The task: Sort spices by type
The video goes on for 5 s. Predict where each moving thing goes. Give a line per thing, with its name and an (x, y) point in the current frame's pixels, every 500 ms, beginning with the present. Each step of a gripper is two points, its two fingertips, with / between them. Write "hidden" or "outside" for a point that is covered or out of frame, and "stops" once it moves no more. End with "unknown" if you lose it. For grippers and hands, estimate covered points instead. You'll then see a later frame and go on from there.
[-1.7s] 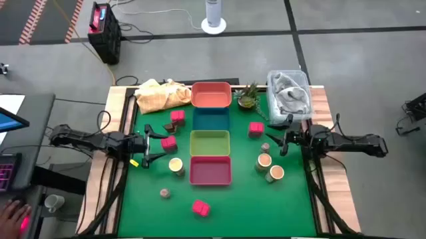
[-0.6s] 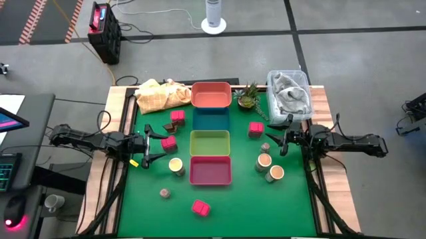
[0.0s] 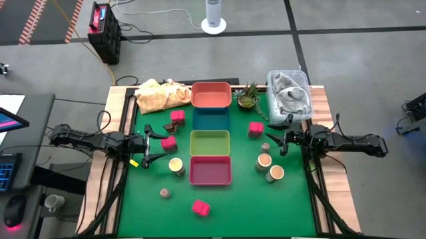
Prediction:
robot's left gripper: (169, 140)/(169, 155) (169, 140)/(169, 155) (169, 140)/(169, 155) (169, 142)/(168, 155) (169, 142)/(168, 155) (167, 136)/(166, 149) (163, 125)/(166, 137) (165, 117)/(171, 130) (171, 113)/(178, 126) (171, 117)/(175, 127) (170, 123)/(172, 126)
robot's right gripper: (266, 133)/(267, 125) (266, 133)/(267, 125) (266, 133)/(267, 125) (266, 133)/(267, 125) (266, 132)/(267, 125) (266, 133)/(267, 127) (263, 133)/(264, 127) (253, 128)/(255, 120) (241, 132)/(244, 123) (236, 137)/(239, 128) (236, 137)/(239, 128)

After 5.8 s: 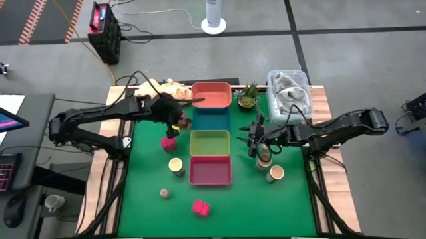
small brown spice packet: (185, 123) (201, 112) (208, 117) (210, 121) (212, 126) stops
robot's left gripper: (183, 117)/(183, 117) (200, 103)/(200, 103) (207, 112)/(207, 112) (209, 115)/(209, 115) (209, 115)/(209, 121) (186, 114)/(188, 121) (181, 112)/(182, 120) (179, 112)/(181, 122) (178, 109)/(180, 120) (177, 110)/(179, 120) (177, 114)/(179, 122)

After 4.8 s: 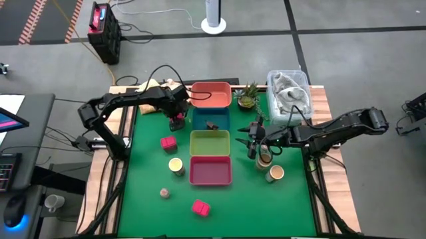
pink spice box: (178, 118) (181, 110) (190, 96) (200, 87) (202, 91) (203, 92) (205, 93) hidden hidden hidden (205, 94)
robot's left gripper: (176, 114)/(179, 123) (178, 112)/(179, 119) (189, 84)/(191, 92) (196, 84)/(201, 91) (197, 87)/(203, 92) (195, 91)/(202, 94) (196, 92)/(204, 96) (198, 91)/(205, 98) (215, 93)/(216, 104) (193, 102)/(195, 112) (188, 104)/(190, 114)
robot's right gripper: (236, 138)/(238, 129) (236, 138)/(238, 129) (236, 137)/(238, 128) (235, 137)/(238, 128) (235, 137)/(238, 128) (235, 137)/(238, 128) (235, 139)/(238, 130) (236, 139)/(239, 130) (247, 129)/(250, 119) (254, 132)/(257, 118) (259, 134)/(260, 119)

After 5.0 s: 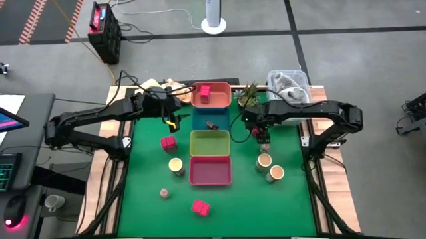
pink spice box: (256, 129) hidden hidden hidden (222, 114) hidden hidden (224, 110) (222, 110) (219, 112) (217, 113)
robot's left gripper: (188, 104)/(190, 114) (185, 107)/(187, 117) (185, 104)/(187, 114) (194, 102)/(197, 111) (215, 109)/(217, 120) (222, 109)/(224, 122) (222, 110)/(223, 121) (220, 108)/(222, 117) stops
robot's right gripper: (259, 134)/(260, 119) (257, 137)/(256, 124) (250, 128)/(249, 119) (231, 114)/(231, 104) (225, 119)/(225, 108) (225, 120)/(225, 109) (223, 124)/(222, 112) (228, 118)/(229, 106) (228, 117)/(229, 104) (223, 122)/(223, 110) (220, 121)/(221, 109)

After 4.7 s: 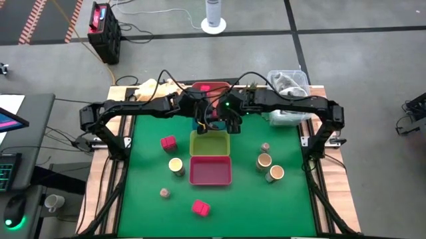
pink spice box: (218, 113) (217, 113) (217, 112) (218, 108) (220, 105) (220, 101) (223, 89) (225, 87) (226, 93) (228, 104) (224, 105)
robot's left gripper: (218, 109)/(218, 118) (219, 108)/(220, 117) (219, 109)/(219, 118) (219, 109)/(219, 117) (214, 103)/(216, 111) (213, 100)/(215, 108) (215, 86)/(219, 94) (217, 82)/(220, 90) (219, 90)/(222, 99) (224, 100)/(225, 108) (223, 100)/(223, 109)
robot's right gripper: (222, 122)/(222, 110) (221, 122)/(221, 110) (222, 123)/(222, 112) (220, 125)/(221, 109) (232, 116)/(235, 100) (232, 106)/(238, 92) (231, 104)/(238, 91) (228, 103)/(235, 87) (230, 106)/(235, 87) (232, 111)/(234, 93) (227, 111)/(228, 99)

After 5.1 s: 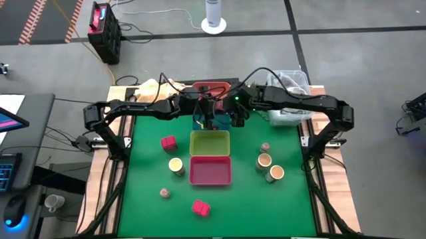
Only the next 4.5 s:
pink spice box: (223, 105) (228, 100) (225, 96) (213, 86) (214, 89) (217, 91) (216, 94) (216, 96) stops
robot's left gripper: (222, 99)/(223, 108) (210, 86)/(215, 99) (184, 93)/(193, 106) (179, 97)/(188, 110) (174, 101)/(184, 113) (175, 102)/(185, 114) (175, 102)/(185, 114) (175, 102)/(185, 114) (177, 104)/(186, 117) (179, 120)/(182, 134)
robot's right gripper: (227, 110)/(228, 100) (230, 106)/(234, 96) (221, 97)/(228, 90) (211, 88)/(219, 85) (213, 89)/(222, 87) (217, 90)/(226, 89) (219, 93)/(228, 91) (218, 93)/(229, 90) (220, 90)/(231, 85) (222, 111)/(233, 101)

